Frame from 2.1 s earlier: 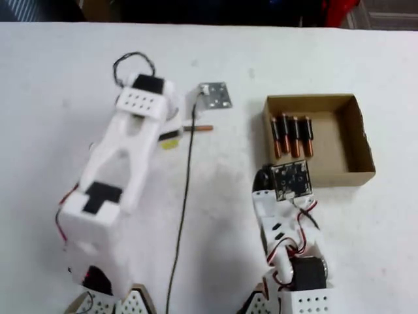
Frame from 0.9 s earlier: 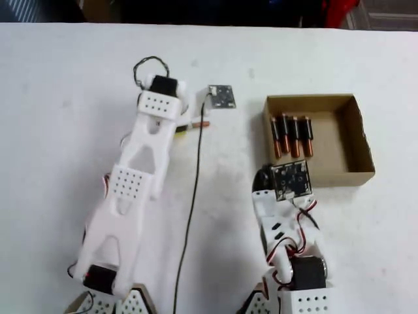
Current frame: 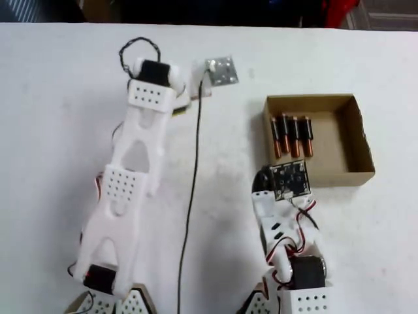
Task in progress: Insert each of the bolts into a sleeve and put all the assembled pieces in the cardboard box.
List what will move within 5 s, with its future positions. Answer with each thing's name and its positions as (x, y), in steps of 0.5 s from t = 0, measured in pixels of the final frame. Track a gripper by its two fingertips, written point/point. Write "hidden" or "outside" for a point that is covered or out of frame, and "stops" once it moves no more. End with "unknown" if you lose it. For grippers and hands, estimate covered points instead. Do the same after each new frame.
copper bolt: (189, 99) (180, 111) (174, 142) (168, 173) (170, 170) (167, 173) (167, 177) stops
left gripper: (177, 99)/(179, 107) (168, 111)/(170, 118) (162, 140)/(163, 148) (157, 169)/(156, 177) (157, 166)/(157, 173) (155, 168)/(155, 177) (154, 163)/(153, 176) (149, 148)/(155, 162) (144, 161)/(157, 175) (144, 182)/(160, 191) (150, 179)/(174, 174)

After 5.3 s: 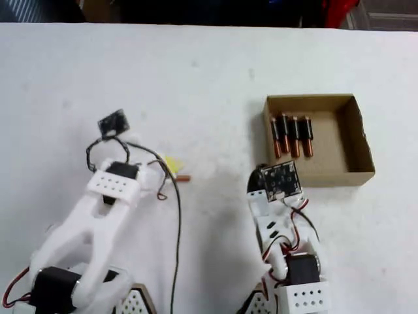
copper bolt: (167, 177) (167, 176) (167, 175) (167, 173) (162, 176) (158, 178) (155, 180) (152, 183) (148, 179) (142, 153) (153, 121)
black sleeve: (259, 177) (259, 177) (259, 177) (259, 177) (259, 177) (259, 177) (258, 177) (256, 177) (243, 180) (223, 182) (202, 173)
left gripper: (154, 177)/(182, 164) (152, 176)/(182, 159) (149, 174)/(181, 155) (147, 173)/(180, 151) (147, 173)/(175, 155) (147, 172)/(170, 159) (147, 171)/(164, 162) (145, 170)/(158, 166) (145, 164)/(154, 164) (139, 137)/(148, 138) (148, 109)/(160, 112)
right gripper: (252, 173)/(263, 166) (252, 173)/(263, 166) (252, 173)/(263, 166) (252, 173)/(263, 166) (252, 173)/(263, 166) (252, 173)/(263, 166) (252, 173)/(263, 166) (250, 173)/(260, 166) (236, 178)/(245, 170) (215, 181)/(223, 173) (193, 173)/(202, 164)

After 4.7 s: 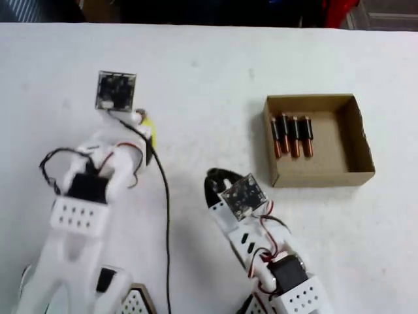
copper bolt: (140, 131) (162, 115) (161, 128) (174, 130) (175, 130) (184, 140) (187, 156) (188, 157) (189, 159) (189, 161) (190, 164)
black sleeve: (215, 179) (194, 169) (190, 165) (191, 159) (191, 159) (192, 161) (189, 163) stops
left gripper: (137, 116)/(146, 118) (155, 104)/(169, 108) (152, 114)/(167, 120) (162, 118)/(179, 120) (165, 117)/(181, 120) (174, 129)/(190, 133) (177, 147)/(193, 151) (180, 146)/(205, 154) (177, 143)/(209, 156) (175, 140)/(213, 158) (172, 137)/(217, 160)
right gripper: (206, 178)/(214, 169) (185, 170)/(195, 160) (181, 165)/(192, 154) (182, 159)/(194, 148) (182, 158)/(195, 148) (183, 160)/(195, 149) (180, 163)/(193, 152) stops

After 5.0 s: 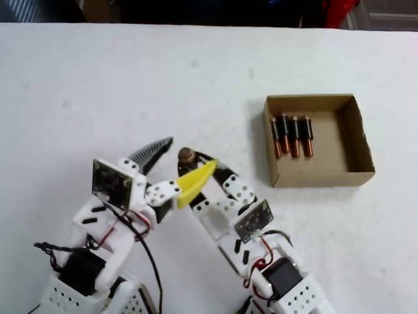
copper bolt: (190, 164) (192, 164) (194, 164) (196, 163) (199, 162) (199, 163) (199, 163) (199, 164) (209, 160) (227, 160) (236, 162)
black sleeve: (189, 165) (192, 164) (194, 164) (196, 163) (199, 162) (199, 163) (199, 163) (199, 164) (209, 160) (227, 160) (236, 163)
left gripper: (172, 137)/(217, 160) (140, 139)/(170, 154) (108, 140)/(123, 148) (80, 145)/(83, 147) (68, 163)/(71, 164) (65, 172)/(68, 173) (96, 191)/(100, 191) (111, 200)/(115, 201) (119, 207)/(123, 208) (121, 210)/(125, 211) (121, 205)/(125, 206)
right gripper: (180, 164)/(193, 152) (182, 163)/(195, 152) (184, 162)/(198, 151) (186, 161)/(201, 151) (187, 159)/(203, 149) (187, 160)/(203, 150) (187, 160)/(203, 150) (187, 160)/(203, 150) (198, 156)/(214, 148) (216, 156)/(232, 149) (225, 158)/(241, 152)

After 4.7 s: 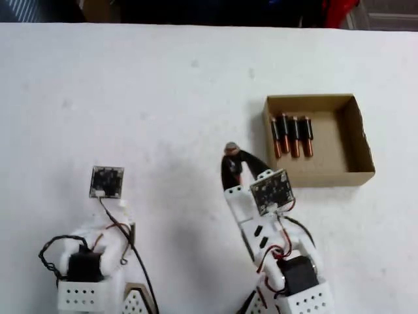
copper bolt: (234, 161) (237, 163) (243, 164) (264, 157) (293, 138) (310, 120) (314, 121) (319, 124) (329, 128) stops
black sleeve: (234, 162) (237, 163) (243, 164) (264, 158) (289, 143) hidden hidden hidden hidden (330, 122) (330, 122)
left gripper: (121, 210)/(125, 211) (121, 202)/(125, 202) (122, 198)/(126, 198) (125, 209)/(129, 210) stops
right gripper: (223, 157)/(240, 151) (226, 159)/(242, 152) (233, 160)/(248, 153) (254, 153)/(271, 148) (283, 135)/(301, 131) (303, 116)/(317, 114) (308, 117)/(322, 115) (314, 119)/(327, 119) (324, 121)/(337, 122) (322, 121)/(339, 122) (324, 116)/(344, 118)

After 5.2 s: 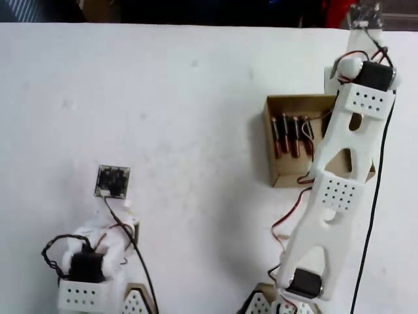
right gripper: (326, 113)/(346, 116) (336, 82)/(356, 85) (362, 31)/(381, 32) (384, 0)/(401, 1) (390, 3)/(405, 4) (354, 13)/(365, 11) (325, 47)/(333, 46) (300, 99)/(307, 97) (275, 151)/(280, 149) (270, 181)/(274, 180) (271, 194)/(275, 193)

